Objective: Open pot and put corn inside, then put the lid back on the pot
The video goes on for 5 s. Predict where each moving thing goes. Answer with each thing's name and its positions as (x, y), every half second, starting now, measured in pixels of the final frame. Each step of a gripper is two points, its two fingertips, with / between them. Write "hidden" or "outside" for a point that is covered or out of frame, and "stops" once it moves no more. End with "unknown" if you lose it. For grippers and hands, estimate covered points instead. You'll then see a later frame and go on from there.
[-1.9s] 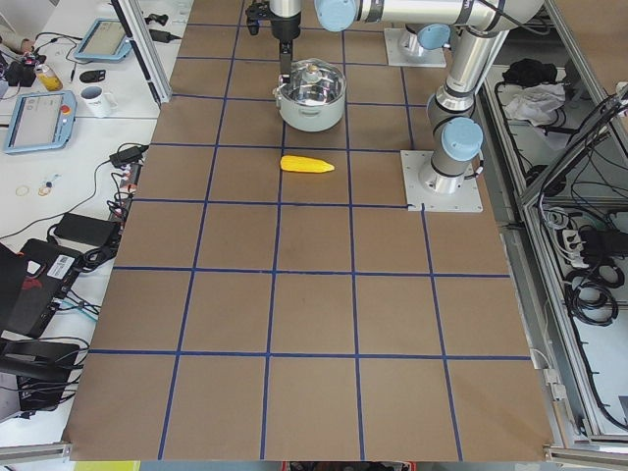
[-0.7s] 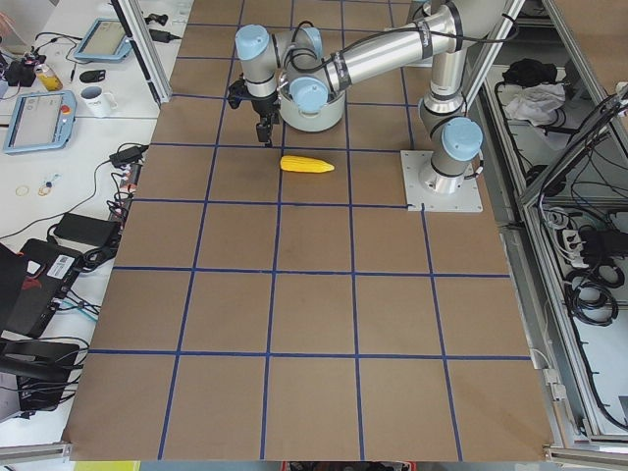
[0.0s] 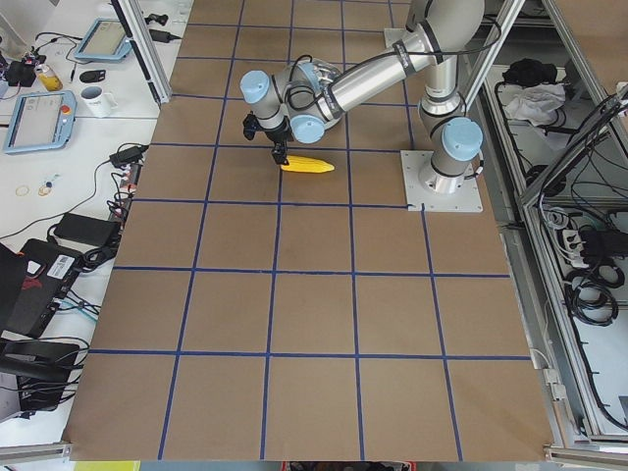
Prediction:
yellow corn cob: (306, 165) (306, 165) (306, 165) (306, 164) (304, 149) (296, 120) (289, 95) stops
robot's left gripper: (286, 164)/(290, 142) (297, 169)/(300, 147) (300, 173)/(303, 151) (301, 170)/(302, 157) (300, 158)/(302, 147) (289, 122)/(290, 114) (283, 100)/(284, 92) stops
robot's right gripper: outside outside outside outside outside outside outside outside outside (304, 15)/(307, 2) (307, 63)/(310, 48)

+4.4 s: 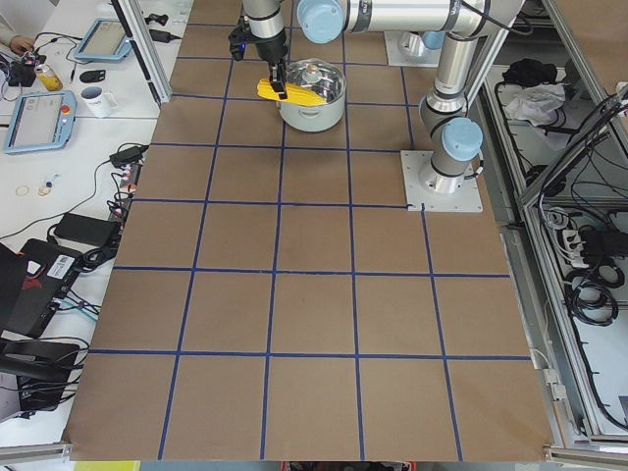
yellow corn cob: (289, 93) (290, 94) (291, 94) (291, 94) (291, 92) (291, 91) (292, 87) (297, 72) (304, 67) (311, 73) (314, 78)
glass pot lid: (312, 80) (312, 80) (312, 80) (312, 78) (312, 63) (311, 49) (311, 36) hidden hidden hidden hidden
robot's left gripper: (284, 99)/(285, 91) (285, 99)/(285, 91) (285, 100)/(285, 92) (286, 100)/(286, 92) (286, 100)/(286, 92) (286, 100)/(286, 92) (286, 95)/(285, 87) (292, 74)/(291, 67) (300, 68)/(300, 61) (305, 77)/(305, 70) (310, 83)/(311, 77)
robot's right gripper: (306, 2)/outside (304, 54)/(308, 39) (310, 75)/(312, 60) (309, 79)/(312, 65) (312, 77)/(313, 68) (311, 69)/(312, 60) (310, 27)/(310, 19) outside outside stops

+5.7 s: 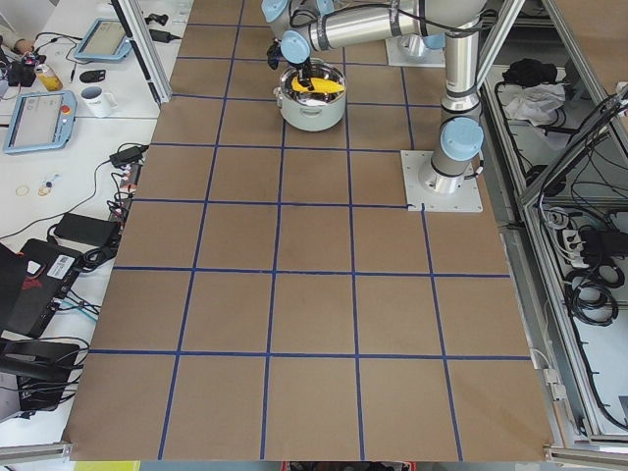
yellow corn cob: (317, 85) (313, 91) (311, 95) stops
robot's left gripper: (312, 91)/(312, 84) (311, 94)/(311, 82) (308, 91)/(309, 73) (294, 89)/(294, 70) (281, 100)/(282, 82) (277, 107)/(281, 91) (274, 100)/(278, 82) stops
robot's right gripper: outside outside outside outside (318, 10)/(318, 2) (305, 49)/(306, 41) (305, 60)/(306, 52) (310, 68)/(311, 59) (312, 70)/(313, 62) stops

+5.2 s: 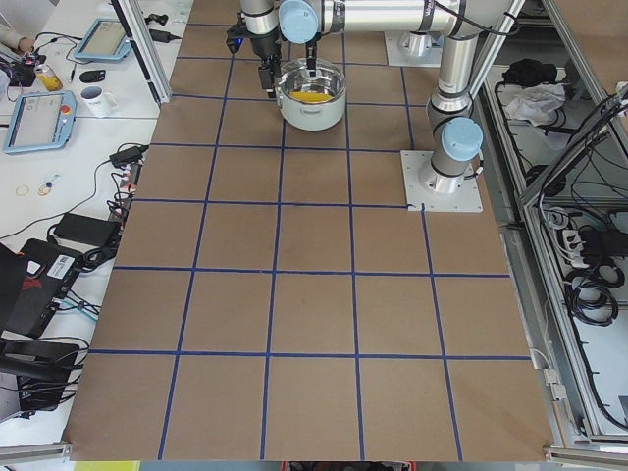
robot's left gripper: (273, 98)/(278, 79) (274, 98)/(278, 80) (273, 98)/(278, 80) (273, 98)/(278, 79) (274, 98)/(278, 80) (274, 98)/(278, 79) (274, 98)/(278, 79) (273, 95)/(277, 77) (270, 88)/(274, 69) (271, 82)/(275, 63) (272, 80)/(274, 60)
robot's right gripper: (311, 74)/(312, 66) (311, 74)/(312, 65) (313, 74)/(313, 66) (313, 75)/(314, 67) (313, 75)/(314, 67) (313, 75)/(313, 67) (313, 76)/(313, 67) (313, 75)/(313, 67) (312, 76)/(313, 66) (310, 73)/(311, 58) (305, 33)/(308, 19)

